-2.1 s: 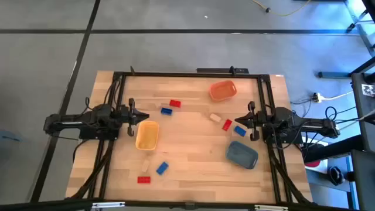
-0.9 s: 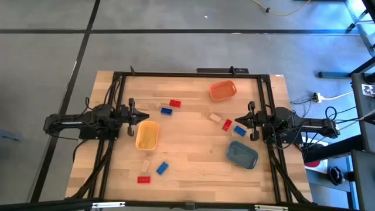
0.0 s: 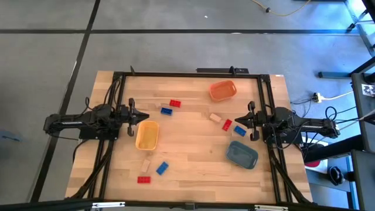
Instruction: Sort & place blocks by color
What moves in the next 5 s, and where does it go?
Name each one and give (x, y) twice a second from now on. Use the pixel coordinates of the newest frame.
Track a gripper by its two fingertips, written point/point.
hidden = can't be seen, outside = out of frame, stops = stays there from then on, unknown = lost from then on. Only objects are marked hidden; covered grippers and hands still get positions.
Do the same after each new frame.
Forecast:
robot's left gripper: (150, 116)/(150, 117) (150, 116)/(150, 117) (150, 116)/(150, 117) (150, 116)/(150, 117) (150, 116)/(150, 117) (150, 116)/(150, 117) (150, 116)/(150, 117) (143, 109)/(143, 110) (139, 100)/(139, 101) (138, 99)/(138, 100) (144, 100)/(143, 103)

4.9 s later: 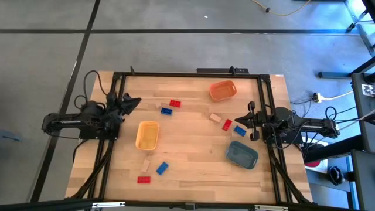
small wooden cube: (158, 105) (158, 105) (158, 105) (158, 105) hidden (162, 105) (167, 108) (169, 109) (169, 109) (169, 109) hidden
robot's left gripper: (142, 99)/(141, 101) (150, 101)/(154, 106) (149, 105)/(155, 108) (152, 103)/(158, 108) (156, 99)/(160, 106) (156, 103)/(159, 109) (156, 107)/(156, 107) (165, 90)/(165, 90) (179, 63)/(179, 63) (184, 96)/(184, 96) (176, 107)/(178, 109)

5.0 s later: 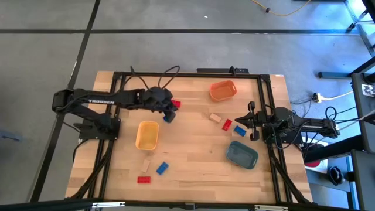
robot's left gripper: (176, 107)/(178, 109) (172, 105)/(176, 110) (170, 106)/(174, 111) (169, 108)/(173, 112) (168, 107)/(171, 110) (169, 89)/(171, 92) (161, 101)/(161, 104) (160, 103)/(160, 106) stops
robot's right gripper: (235, 120)/(235, 120) (235, 120)/(235, 120) (235, 120)/(235, 120) (235, 120)/(235, 120) (235, 120)/(235, 120) (235, 120)/(235, 120) (235, 120)/(235, 120) (235, 120)/(235, 120) (275, 103)/(275, 102) (239, 96)/(239, 96) (227, 105)/(227, 105)

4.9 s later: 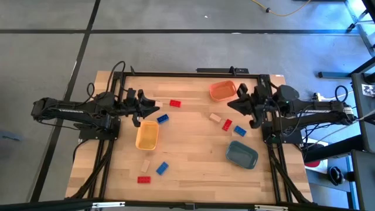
small wooden cube: (159, 105) (156, 114) (154, 120) hidden hidden hidden hidden (148, 131) stops
robot's left gripper: (160, 104)/(160, 107) (160, 104)/(160, 108) (148, 131)/(148, 135) (148, 130)/(148, 135) (149, 129)/(150, 135) (150, 128)/(152, 136) (167, 101)/(168, 110) (162, 96)/(162, 105) stops
robot's right gripper: (228, 104)/(228, 104) (226, 106)/(226, 106) (225, 104)/(224, 103) (222, 104)/(222, 104) (220, 105)/(220, 105) (220, 105)/(220, 105) (220, 105)/(220, 105) (220, 105)/(220, 105) (220, 105)/(220, 104) (215, 107)/(215, 101) (218, 120)/(221, 113)

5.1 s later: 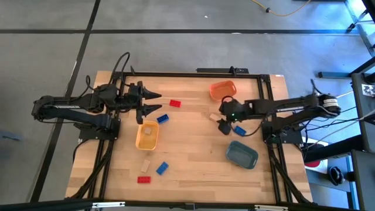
rectangular wooden block: (215, 118) (215, 118) hidden hidden (215, 116) (212, 115) (205, 116) (201, 118) (200, 120) stops
robot's left gripper: (162, 96)/(162, 105) (162, 96)/(162, 105) (162, 95)/(162, 104) (161, 95)/(162, 104) (161, 95)/(162, 104) (161, 95)/(162, 104) (175, 101)/(177, 109) (195, 114)/(195, 126) (199, 117)/(199, 128) (199, 120)/(199, 127) (199, 120)/(199, 125)
robot's right gripper: (217, 122)/(221, 114) (213, 121)/(218, 114) (214, 124)/(218, 117) (214, 123)/(217, 119) (215, 121)/(217, 117) (208, 119)/(209, 115) (201, 118)/(202, 114) (198, 124)/(198, 119) (199, 127)/(199, 122) stops

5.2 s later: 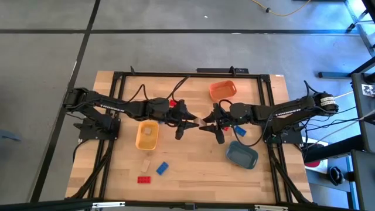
rectangular wooden block: (200, 122) (187, 116) (160, 120) hidden hidden hidden (150, 136) stops
robot's left gripper: (199, 121)/(199, 125) (186, 111)/(186, 115) (156, 122)/(156, 126) (151, 132)/(152, 137) (151, 132)/(152, 140) (152, 128)/(155, 137) (148, 125)/(152, 133) (145, 138)/(149, 145) (140, 159)/(148, 163) (141, 160)/(149, 164) (143, 163)/(150, 166)
robot's right gripper: (199, 128)/(199, 123) (206, 124)/(208, 112) (211, 118)/(216, 107) (211, 114)/(217, 104) stops

